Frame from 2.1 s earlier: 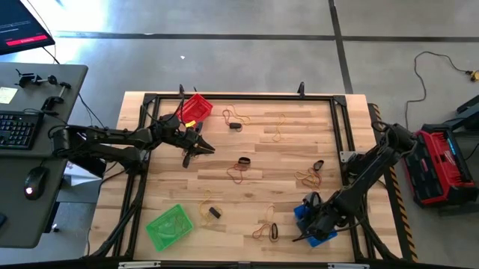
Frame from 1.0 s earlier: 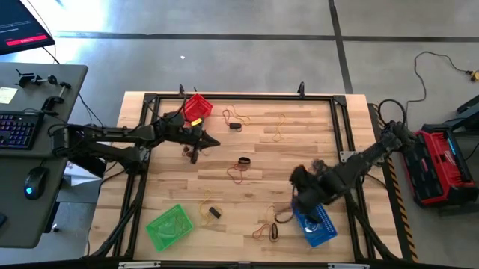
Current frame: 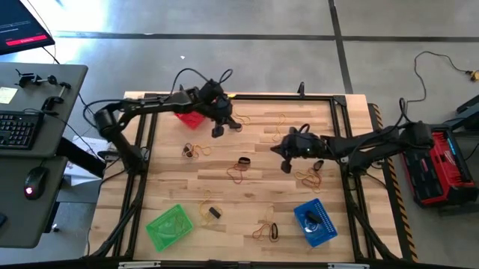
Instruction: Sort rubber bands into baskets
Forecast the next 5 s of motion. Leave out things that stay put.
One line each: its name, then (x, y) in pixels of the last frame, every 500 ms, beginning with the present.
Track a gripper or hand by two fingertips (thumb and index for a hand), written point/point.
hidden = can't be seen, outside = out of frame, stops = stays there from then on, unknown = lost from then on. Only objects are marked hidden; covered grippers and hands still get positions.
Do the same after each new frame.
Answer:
human hand: outside (201, 262)/(210, 250) (201, 260)/(211, 248) (202, 258)/(213, 245) (202, 256)/(214, 242) (202, 259)/(213, 246) (202, 267)/(213, 260) outside outside outside outside
robot's left gripper: (235, 122)/(235, 122) (235, 114)/(235, 114) (236, 111)/(236, 115) (235, 114)/(234, 117) (235, 115)/(235, 118) (233, 118)/(233, 118) (236, 113)/(236, 113) (234, 121)/(234, 121) (228, 139)/(228, 139) (217, 154)/(217, 154) (213, 171)/(213, 171)

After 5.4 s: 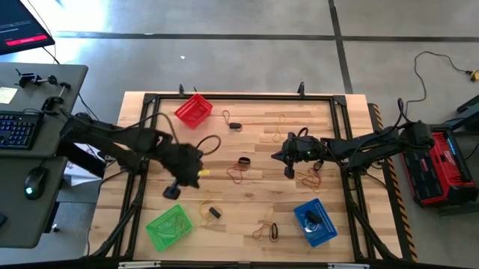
robot's left gripper: (198, 187)/(198, 187) (181, 204)/(181, 204) (174, 210)/(174, 210) (176, 211)/(176, 211) (170, 218)/(170, 218) (170, 219)/(170, 219) (171, 225)/(171, 225) (170, 226)/(170, 226) (168, 226)/(168, 226) (165, 227)/(165, 227) (168, 224)/(168, 224)

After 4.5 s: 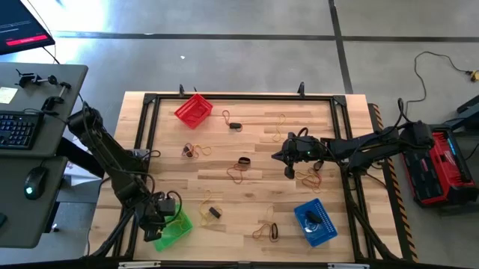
red rubber band: (312, 178) (312, 178) (312, 178) (312, 178) (312, 178) (312, 178) (312, 178) (312, 178) (312, 178) (312, 176) (292, 166)
robot's left gripper: (165, 227)/(165, 227) (168, 224)/(168, 224) (167, 228)/(167, 231) (169, 225)/(168, 226) (186, 203)/(186, 203) (196, 196)/(196, 196) (202, 184)/(202, 184) (204, 183)/(204, 183) (205, 184)/(205, 184) (208, 177)/(208, 177) (209, 172)/(209, 172)
robot's right gripper: (272, 157)/(272, 157) (272, 157)/(272, 157) (272, 157)/(272, 157) (271, 157)/(271, 157) (271, 156)/(271, 156) (291, 168)/(293, 165) (302, 174)/(306, 170) (308, 176)/(313, 173) (307, 172)/(312, 170) (306, 169)/(306, 169) (291, 161)/(291, 161)

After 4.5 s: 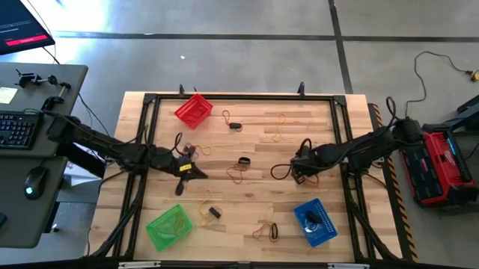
red rubber band: (312, 176) (292, 166) (272, 156) (257, 159) (244, 165) (236, 171) (237, 175) (238, 176) (236, 172) (224, 153) (213, 135)
robot's left gripper: (208, 177)/(208, 177) (209, 172)/(209, 172) (209, 171)/(209, 171) (215, 164)/(215, 166) (226, 160)/(226, 167) (238, 170)/(238, 177) (239, 174)/(239, 174) (239, 174)/(239, 176) (239, 175)/(239, 175) (233, 159)/(233, 159) (216, 133)/(216, 133)
robot's right gripper: (306, 169)/(306, 169) (291, 161)/(291, 161) (270, 153)/(270, 153) (253, 148)/(253, 148) (239, 163)/(239, 163) (235, 174)/(235, 174) (236, 176)/(236, 176) (236, 176)/(236, 176) (236, 176)/(236, 176) (236, 176)/(236, 175) (238, 173)/(238, 172)

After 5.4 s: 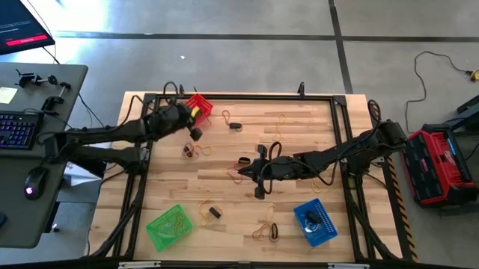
red rubber band: (204, 120) (200, 118) (197, 116) stops
robot's left gripper: (201, 111)/(201, 111) (191, 99)/(191, 99) (192, 105)/(192, 105) (190, 105)/(193, 107) (197, 111)/(197, 111) (198, 136)/(198, 136) (193, 146)/(194, 148) (188, 145)/(191, 148) (183, 146)/(186, 149) (184, 148)/(187, 151) (183, 147)/(184, 147)

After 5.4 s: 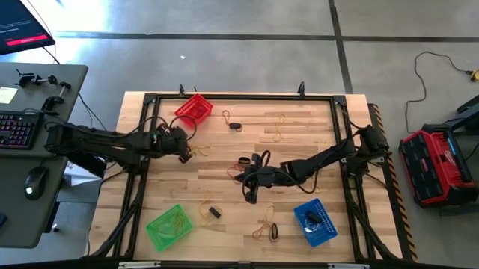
wide black band: (188, 151) (188, 149) (188, 146) (188, 145) hidden hidden hidden (219, 160) (227, 161) (236, 163) (239, 164)
red rubber band: (189, 151) (189, 149) (188, 145) (188, 143) (191, 141) (196, 141) stops
robot's left gripper: (184, 139)/(184, 139) (183, 129)/(183, 129) (179, 119)/(179, 119) (177, 119)/(177, 119) (184, 125)/(184, 125) (189, 130)/(189, 130) (196, 134)/(196, 134) (221, 157)/(221, 158) (232, 163)/(232, 163) stops
robot's right gripper: (235, 179)/(235, 178) (235, 179)/(235, 178) (235, 179)/(235, 178) (235, 179)/(235, 178) (235, 178)/(235, 177) (235, 178)/(235, 177) (234, 178)/(234, 177) (234, 174)/(235, 174) (237, 173)/(238, 168) (233, 171)/(236, 165) (233, 164)/(233, 164)

